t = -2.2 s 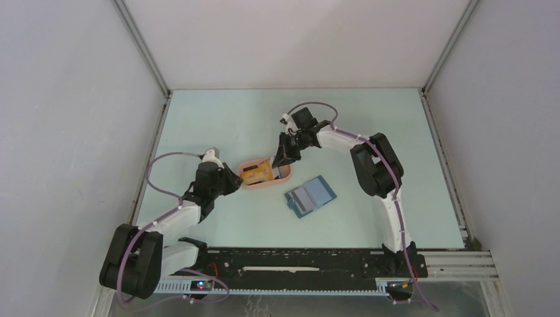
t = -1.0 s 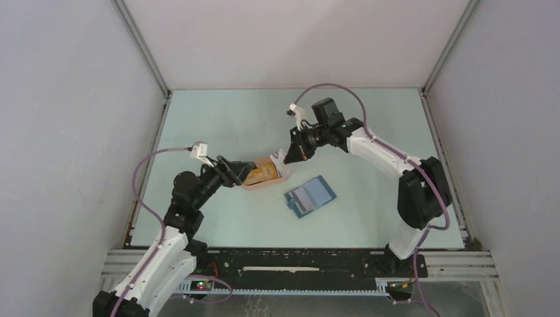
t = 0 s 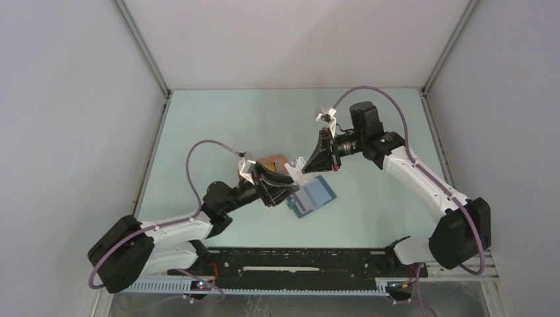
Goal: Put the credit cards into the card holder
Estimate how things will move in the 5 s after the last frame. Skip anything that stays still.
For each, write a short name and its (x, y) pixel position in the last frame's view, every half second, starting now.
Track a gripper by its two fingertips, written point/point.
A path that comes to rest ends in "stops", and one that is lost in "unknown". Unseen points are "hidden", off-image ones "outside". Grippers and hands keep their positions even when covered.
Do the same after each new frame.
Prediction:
white credit card: (297, 171) (297, 171) (301, 180) (304, 188) (306, 185) (310, 182) (315, 185) (316, 187) (316, 186) (317, 185) (314, 190)
robot's left gripper: (296, 179)/(299, 186) (301, 181)/(301, 181) (298, 187)/(298, 187) (301, 196)/(301, 196) (298, 190)/(298, 192) (284, 191)/(288, 195) (287, 201)/(292, 204) stops
robot's right gripper: (303, 170)/(303, 170) (303, 171)/(303, 171) (310, 174)/(308, 164) (309, 175)/(308, 171) (308, 172)/(308, 172) (314, 168)/(314, 168) (319, 171)/(319, 171) (319, 173)/(319, 173) (318, 173)/(318, 173) (319, 172)/(319, 172) (316, 177)/(316, 177)

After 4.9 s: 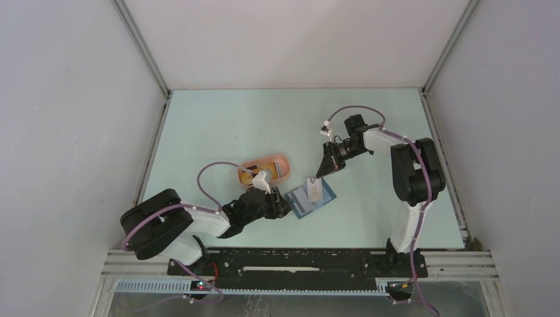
white credit card: (314, 189) (315, 192) (317, 192) (316, 191) (314, 191) (312, 195) (311, 200) (309, 203) stops
robot's right gripper: (316, 176)/(316, 176) (317, 178)/(317, 178) (319, 178)/(319, 178) (317, 175)/(317, 175) (316, 177)/(316, 177) (314, 181)/(314, 181) (315, 186)/(315, 186) (313, 189)/(313, 189) (309, 191)/(313, 190) (314, 183)/(316, 181) (319, 199)/(319, 199)

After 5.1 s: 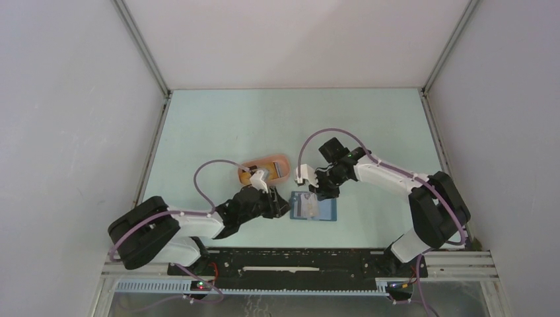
robot's left gripper: (285, 204)/(292, 205) (291, 208)/(297, 208) (292, 208)/(297, 208) (293, 209)/(298, 208) (293, 209)/(298, 208) (292, 206)/(297, 206) (291, 207)/(296, 207) (291, 207)/(296, 206) (276, 190)/(285, 192) (244, 163)/(267, 167) (228, 172)/(246, 169)
robot's right gripper: (319, 199)/(319, 199) (319, 201)/(319, 201) (316, 202)/(316, 202) (314, 204)/(314, 204) (313, 205)/(313, 205) (325, 206)/(325, 205) (319, 217)/(318, 214) (331, 217)/(329, 214) (334, 190)/(334, 172) (314, 173)/(321, 155) (275, 166)/(282, 163)

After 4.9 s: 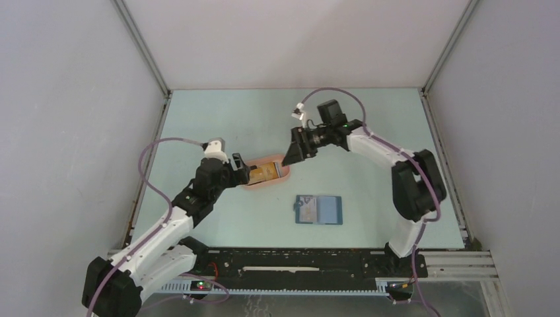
orange credit card: (255, 174) (255, 174) (255, 174) (254, 176) (254, 175) (254, 174) (256, 170) (265, 159) (273, 167) (303, 200) (307, 207)
robot's left gripper: (230, 170)/(248, 168) (230, 179)/(241, 175) (236, 179)/(242, 177) (239, 180)/(243, 179) (241, 181)/(243, 180) (242, 182)/(245, 181) (241, 180)/(245, 179) (234, 172)/(244, 170) (243, 169)/(254, 171) (269, 177)/(276, 192) (294, 196)/(300, 215)
robot's right gripper: (282, 164)/(289, 161) (256, 164)/(265, 163) (257, 170)/(268, 170) (255, 172)/(265, 173) (254, 169)/(262, 171) (255, 173)/(261, 174) (261, 170)/(261, 170) (271, 156)/(271, 156) (281, 162)/(281, 162) (310, 193)/(310, 193) (316, 201)/(316, 201)

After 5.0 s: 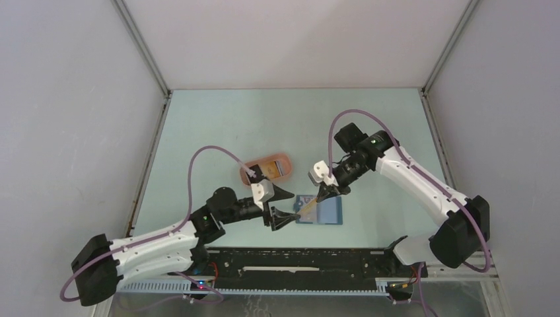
orange credit card: (307, 207) (309, 212) (309, 210) (307, 206) (300, 187) (299, 179) (299, 182) (300, 189) (299, 190) (296, 192) (303, 196)
robot's left gripper: (295, 196)/(300, 214) (296, 193)/(302, 207) (305, 202)/(308, 211) (310, 204)/(310, 204) (299, 184)/(299, 184) (299, 174)/(299, 174) (287, 168)/(293, 175) (293, 176)/(297, 181) (297, 183)/(297, 183) (290, 184)/(290, 184) (300, 189)/(300, 189)
robot's right gripper: (316, 201)/(316, 201) (316, 207)/(316, 207) (315, 205)/(315, 205) (316, 205)/(313, 197) (317, 191)/(313, 181) (305, 189)/(304, 187) (303, 190)/(303, 190) (304, 198)/(304, 198) (305, 200)/(304, 197) (327, 197)/(326, 191) (332, 213)/(332, 213)

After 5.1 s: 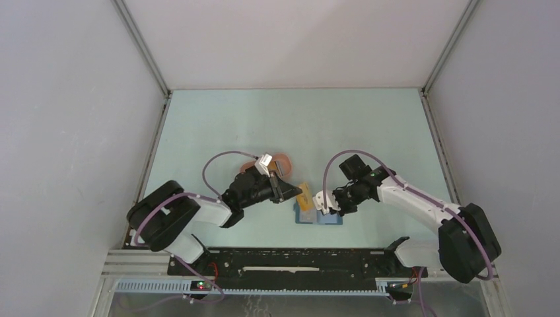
orange credit card: (304, 197) (307, 199) (310, 202) (310, 203) (311, 205) (312, 205) (309, 199) (309, 201) (311, 204) (313, 207) (316, 209)
robot's left gripper: (301, 190)/(301, 190) (306, 192)/(306, 192) (308, 194)/(308, 194) (308, 196)/(308, 196) (309, 197)/(309, 197) (311, 195)/(311, 195) (307, 190)/(307, 190) (306, 195)/(306, 195) (310, 196)/(310, 196) (313, 201)/(313, 201) (315, 202)/(315, 202)

